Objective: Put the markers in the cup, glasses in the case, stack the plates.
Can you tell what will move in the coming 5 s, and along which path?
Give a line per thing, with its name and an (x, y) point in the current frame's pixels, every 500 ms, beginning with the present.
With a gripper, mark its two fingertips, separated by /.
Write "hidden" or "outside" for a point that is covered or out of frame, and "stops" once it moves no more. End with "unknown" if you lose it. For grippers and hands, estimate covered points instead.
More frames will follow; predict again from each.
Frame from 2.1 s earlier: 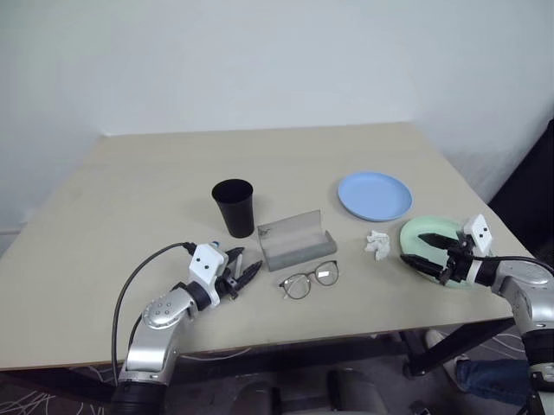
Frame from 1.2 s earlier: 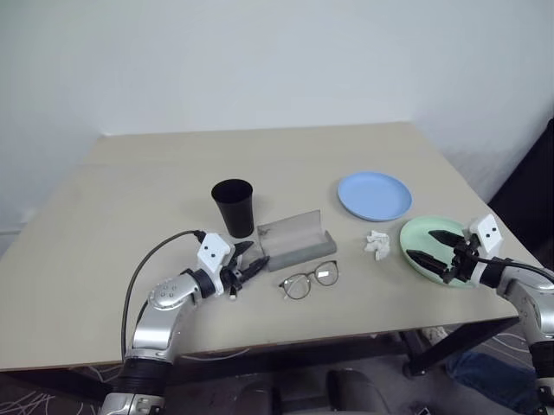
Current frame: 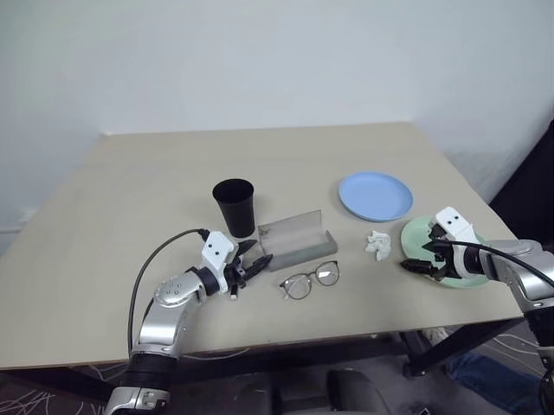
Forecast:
green plate: (445, 251) (441, 247) (441, 234) (442, 193) (384, 178) (373, 191) (369, 193) stops
crumpled white tissue: (376, 244) (376, 244) (376, 244) (376, 244) (376, 244) (376, 244) (374, 244) (372, 244) (373, 223) (370, 187) (371, 200)
left gripper: (258, 240)/(274, 254) (258, 240)/(275, 254) (260, 240)/(277, 254) (263, 240)/(279, 255) stops
right gripper: (422, 246)/(400, 264) (418, 251)/(405, 262) (418, 241)/(413, 248) (417, 199)/(415, 207) (372, 195)/(368, 201) (362, 197)/(357, 207) (365, 203)/(359, 219) (376, 229)/(373, 242) (378, 217)/(374, 227) (376, 184)/(373, 190) (376, 193)/(370, 200)

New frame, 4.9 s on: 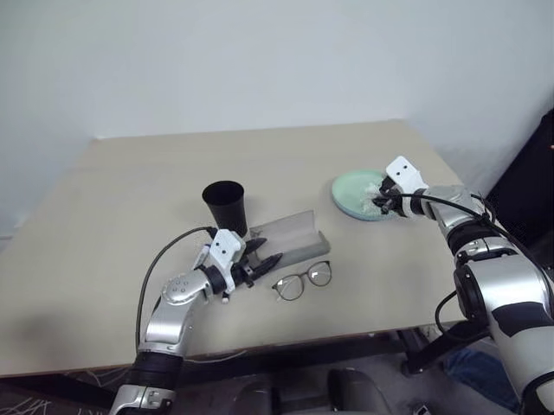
left gripper: (267, 239)/(283, 253) (267, 239)/(282, 255) (286, 243)/(295, 262) (299, 254)/(303, 275) (303, 263)/(304, 284) (307, 272)/(307, 283) (312, 274)/(311, 279) (319, 233)/(319, 237) (313, 252)/(313, 270) (313, 265)/(310, 282) (314, 268)/(313, 278)
right gripper: (376, 195)/(371, 201) (379, 186)/(365, 200) (360, 212)/(354, 232) (350, 231)/(347, 253) (348, 237)/(344, 258) stops

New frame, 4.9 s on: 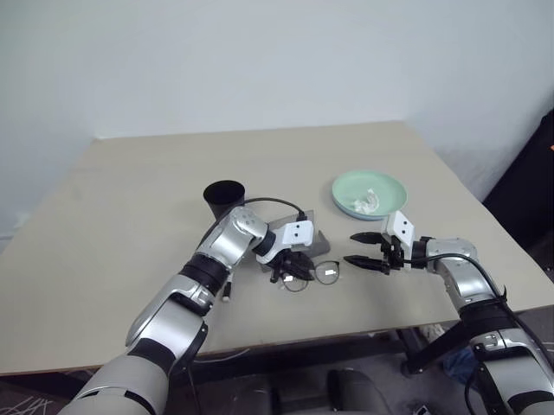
dark-framed eyeglasses: (310, 276) (313, 277) (324, 233) (301, 226) (298, 229) (301, 230) (307, 220) (299, 232) (296, 236) (294, 237) (291, 242)
left gripper: (314, 268)/(313, 279) (314, 270)/(313, 273) (324, 227)/(323, 230) (304, 221)/(302, 224) (300, 227)/(299, 230) (304, 228)/(302, 231) (310, 217)/(308, 220) (303, 229)/(301, 233) (298, 232)/(296, 236) (295, 231)/(293, 235) (293, 232)/(292, 238)

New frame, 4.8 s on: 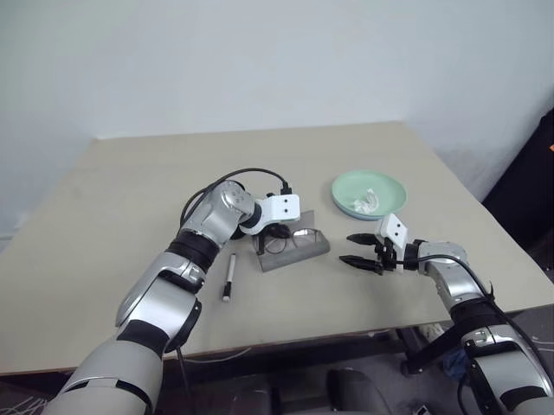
grey glasses case: (291, 241) (292, 243) (293, 245) (293, 245) (293, 248) (293, 252) stops
left gripper: (292, 233)/(290, 237) (296, 229)/(295, 240) (299, 225)/(300, 243) (295, 195)/(299, 213) (290, 213)/(293, 223) (291, 233)/(293, 239) (292, 235)/(294, 240) (276, 232)/(279, 236) (242, 250)/(247, 253) (224, 263)/(237, 266) (219, 264)/(241, 265)

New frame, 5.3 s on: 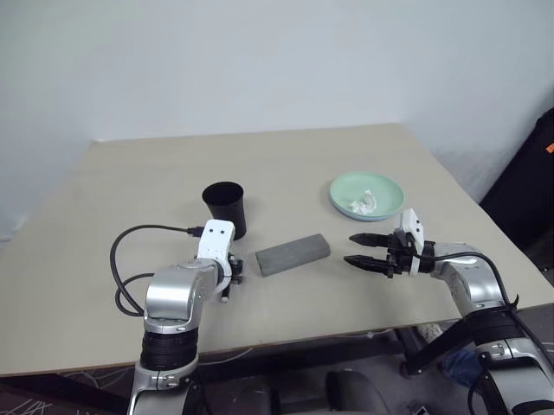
white marker with black cap: (230, 278) (228, 278) (230, 221) (233, 165) (232, 177) (227, 205) (226, 210) (226, 210) (226, 210) (226, 210) hidden
white marker with blue cap: hidden hidden hidden (193, 271) (193, 271) (193, 271) (193, 271) (193, 271) (193, 271) (210, 265) (247, 185)
left gripper: (220, 265)/(241, 264) (228, 263)/(235, 262) (231, 206)/(239, 206) (235, 149)/(242, 150) (214, 140)/(233, 142) (174, 134)/(213, 137) (162, 197)/(201, 206) (187, 252)/(217, 260) (190, 256)/(213, 263) (216, 251)/(225, 256) (251, 172)/(257, 177)
right gripper: (348, 238)/(344, 258) (348, 236)/(344, 256) (346, 232)/(341, 252) (344, 228)/(339, 249) stops

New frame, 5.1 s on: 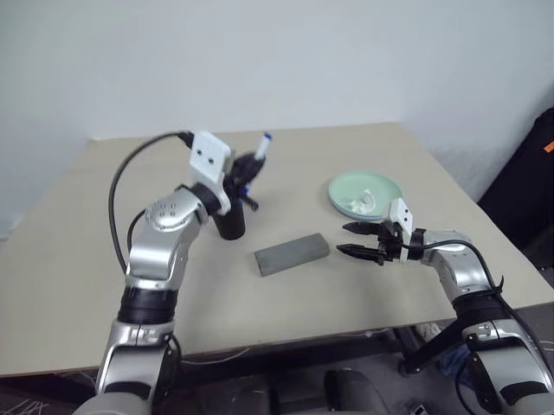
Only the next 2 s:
white marker with blue cap: (255, 165) (228, 149) hidden (223, 207) (224, 207)
left gripper: (258, 153)/(265, 157) (227, 135)/(240, 141) (214, 139)/(247, 153) (190, 147)/(223, 158) (199, 213)/(225, 228)
right gripper: (342, 227)/(336, 246) (343, 225)/(337, 246) (345, 226)/(338, 246) (352, 222)/(345, 242) (377, 218)/(368, 236)

